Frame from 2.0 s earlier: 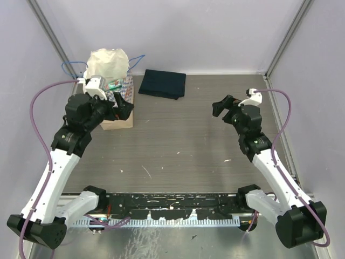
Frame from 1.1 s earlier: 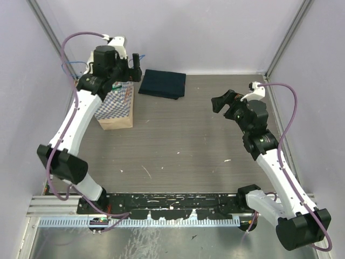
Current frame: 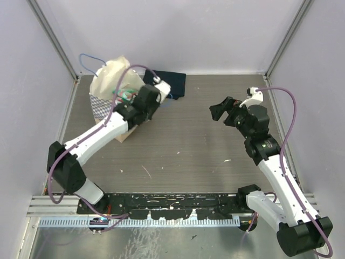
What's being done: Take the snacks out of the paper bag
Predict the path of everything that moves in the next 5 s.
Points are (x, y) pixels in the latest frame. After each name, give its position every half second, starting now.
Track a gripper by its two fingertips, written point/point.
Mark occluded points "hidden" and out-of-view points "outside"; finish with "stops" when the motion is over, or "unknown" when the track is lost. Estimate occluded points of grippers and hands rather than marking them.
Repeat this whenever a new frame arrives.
checkered paper bag: (119, 99) (140, 111) (160, 124) (171, 152) (170, 174) (170, 180) (170, 180) (169, 181) (171, 155) (176, 120) (178, 112)
teal Fox's candy packet: (126, 97) (145, 106) (158, 114) hidden (177, 192) (177, 192) (177, 192) (179, 191) (183, 163) (183, 123) (180, 114)
teal snack packet: (120, 102) (136, 115) (151, 125) hidden (169, 175) (169, 175) (169, 175) (170, 174) (174, 150) (180, 116) (179, 108)
purple snack packet: hidden (145, 119) (140, 121) hidden (158, 165) (158, 165) (158, 165) (159, 164) (164, 142) (175, 112) (172, 105)
robot's left gripper: (148, 108)/(148, 108) (168, 135)/(176, 142) (182, 128)/(198, 145) (144, 113)/(165, 128) (163, 126)/(179, 143) (163, 127)/(179, 145) (160, 126)/(176, 144) (160, 125)/(176, 141) (153, 108)/(170, 121) (153, 85)/(170, 98) (137, 93)/(154, 106)
robot's right gripper: (212, 107)/(228, 111) (222, 115)/(238, 122) (226, 119)/(241, 129) (214, 122)/(229, 129) (206, 131)/(221, 134) (208, 133)/(222, 127) (202, 149)/(213, 142) (185, 164)/(192, 156) (189, 132)/(189, 132) (193, 95)/(193, 95) (192, 93)/(192, 93)

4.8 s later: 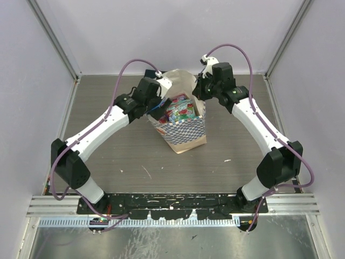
checkered paper bag: (178, 112) (176, 112) (174, 112) (174, 111) (174, 112) (176, 111) (176, 110) (175, 109) (172, 109) stops
teal Fox's candy packet: (182, 113) (178, 114) (177, 113) (177, 113) (178, 113) (178, 113) (179, 113) (178, 112) (175, 113) (173, 115) (173, 117)
teal snack packet: (180, 108) (176, 109) (175, 108) (176, 108) (176, 108) (176, 109) (177, 109) (177, 108) (173, 109) (170, 110) (170, 111)
purple snack packet: (174, 105) (169, 106) (170, 105) (169, 105) (169, 105) (170, 106) (171, 106) (171, 105) (168, 106) (165, 107) (163, 108)
robot's left gripper: (144, 99)/(160, 111) (130, 85)/(145, 100) (126, 70)/(137, 89) (118, 67)/(125, 87) (117, 84)/(123, 104) (108, 92)/(121, 108) (113, 95)/(135, 100) (111, 116)/(132, 114) (104, 91)/(127, 91) (116, 82)/(139, 83) (127, 90)/(149, 95)

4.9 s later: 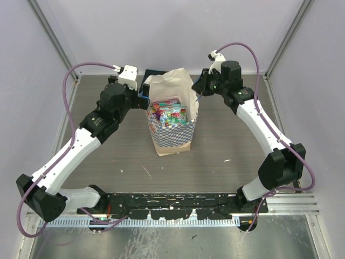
checkered paper bag: (172, 111) (172, 112) (169, 113) (169, 114) (168, 114) (168, 114) (168, 114) (168, 114) (168, 114) (193, 110) (218, 106)
teal Fox's candy packet: (173, 117) (173, 117) (171, 118) (171, 117) (171, 117) (171, 117) (171, 117) (171, 117) (171, 117) (196, 111) (220, 107)
teal snack packet: (170, 111) (170, 111) (168, 112) (168, 112) (168, 112) (168, 112) (168, 112) (168, 112) (168, 112) (192, 107) (217, 103)
purple snack packet: (163, 108) (163, 108) (160, 109) (160, 109) (160, 109) (160, 109) (160, 109) (160, 109) (160, 109) (185, 105) (215, 101)
robot's left gripper: (127, 88)/(148, 93) (126, 87)/(147, 93) (116, 108)/(136, 118) (111, 122)/(129, 134) (108, 113)/(127, 127) (110, 85)/(131, 101) (140, 69)/(156, 83) (151, 69)/(162, 84) (159, 83)/(159, 83) (168, 81)/(169, 82) (201, 77)/(202, 77)
robot's right gripper: (192, 87)/(194, 87) (193, 87)/(195, 87) (193, 87)/(195, 87) (196, 84)/(197, 84) (190, 71)/(199, 70) (194, 67)/(210, 65) (184, 100)/(204, 99) (187, 112)/(205, 111) (194, 112)/(199, 112) (219, 102)/(219, 102) (236, 90)/(236, 90)

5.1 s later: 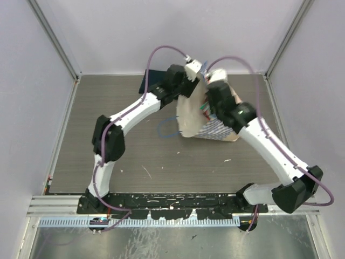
checkered paper bag: (208, 110) (203, 113) (203, 114) (203, 114) (203, 114) (202, 113) (204, 113) (207, 113) (211, 110) (219, 107) (227, 104)
teal Fox's candy packet: (211, 110) hidden hidden (199, 124) (199, 124) (199, 124) (203, 125) (208, 126) (207, 122) (215, 120) (224, 119)
robot's left gripper: (185, 81)/(193, 88) (127, 100)/(148, 103) (139, 125)/(157, 126) (154, 127)/(170, 130) (155, 128)/(171, 131) (151, 132)/(167, 134) (156, 134)/(172, 136) (171, 126)/(186, 127) (189, 119)/(202, 119) (205, 120)/(218, 120) (215, 116)/(228, 115)
robot's right gripper: (216, 102)/(216, 102) (184, 128)/(196, 123) (194, 107)/(214, 105) (234, 113)/(245, 129) (237, 122)/(242, 133) (238, 124)/(239, 127) (242, 120)/(243, 122) (250, 109)/(251, 110) (253, 99)/(259, 110) (241, 100)/(252, 113) (237, 84)/(250, 94)

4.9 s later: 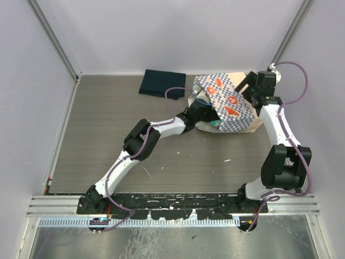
checkered paper bag: (226, 104) (228, 105) (229, 106) (229, 106) (228, 106) (228, 105) (229, 107) (231, 108) (232, 108) stops
teal Fox's candy packet: (224, 119) (223, 122) (222, 124) (222, 124) (222, 124) (224, 124) (226, 126) (227, 128) (229, 129) (231, 130) (232, 131)
teal snack packet: hidden hidden (222, 119) (222, 119) (222, 119) hidden hidden (227, 124) (229, 123) (232, 123) (233, 123)
robot's left gripper: (215, 116)/(228, 115) (193, 119)/(208, 122) (177, 140)/(191, 146) (178, 138)/(191, 145) (188, 127)/(202, 136) (209, 135)/(223, 145) (228, 135)/(242, 143) (209, 140)/(222, 150) (214, 121)/(227, 129) (222, 120)/(234, 126) (217, 124)/(231, 132)
robot's right gripper: (237, 88)/(250, 98) (212, 82)/(230, 85) (185, 98)/(200, 96) (178, 98)/(189, 96) (195, 91)/(195, 91) (217, 102)/(217, 102) (235, 88)/(236, 88) (231, 100)/(231, 100) (231, 106)/(232, 106) (236, 101)/(236, 101) (239, 97)/(239, 97)

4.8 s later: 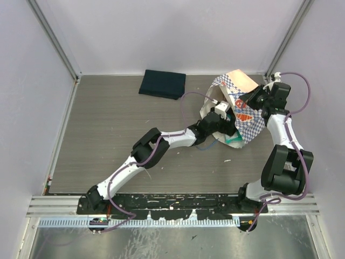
teal Fox's candy packet: (233, 131) (230, 132) (229, 133) (229, 133) (228, 134) (223, 138) (194, 142) (148, 140) (141, 143) (131, 139) (131, 139)
teal snack packet: (234, 122) (231, 124) (228, 125) (228, 125) (228, 125) (226, 127) stops
robot's left gripper: (224, 120)/(238, 127) (208, 130)/(220, 140) (216, 145)/(225, 162) (218, 136)/(227, 152) (222, 142)/(225, 148) (218, 147)/(219, 147) (185, 129)/(186, 130) (147, 136)/(147, 136) (118, 128)/(123, 126) (106, 124)/(124, 117) (111, 135)/(127, 125)
robot's right gripper: (240, 97)/(240, 97) (239, 95)/(239, 95) (237, 97)/(238, 97) (236, 98)/(236, 98) (236, 99)/(236, 99) (235, 100)/(236, 100) (235, 99)/(235, 99) (225, 98)/(226, 99) (220, 100)/(220, 100) (215, 100)/(216, 100) (215, 100)/(215, 100)

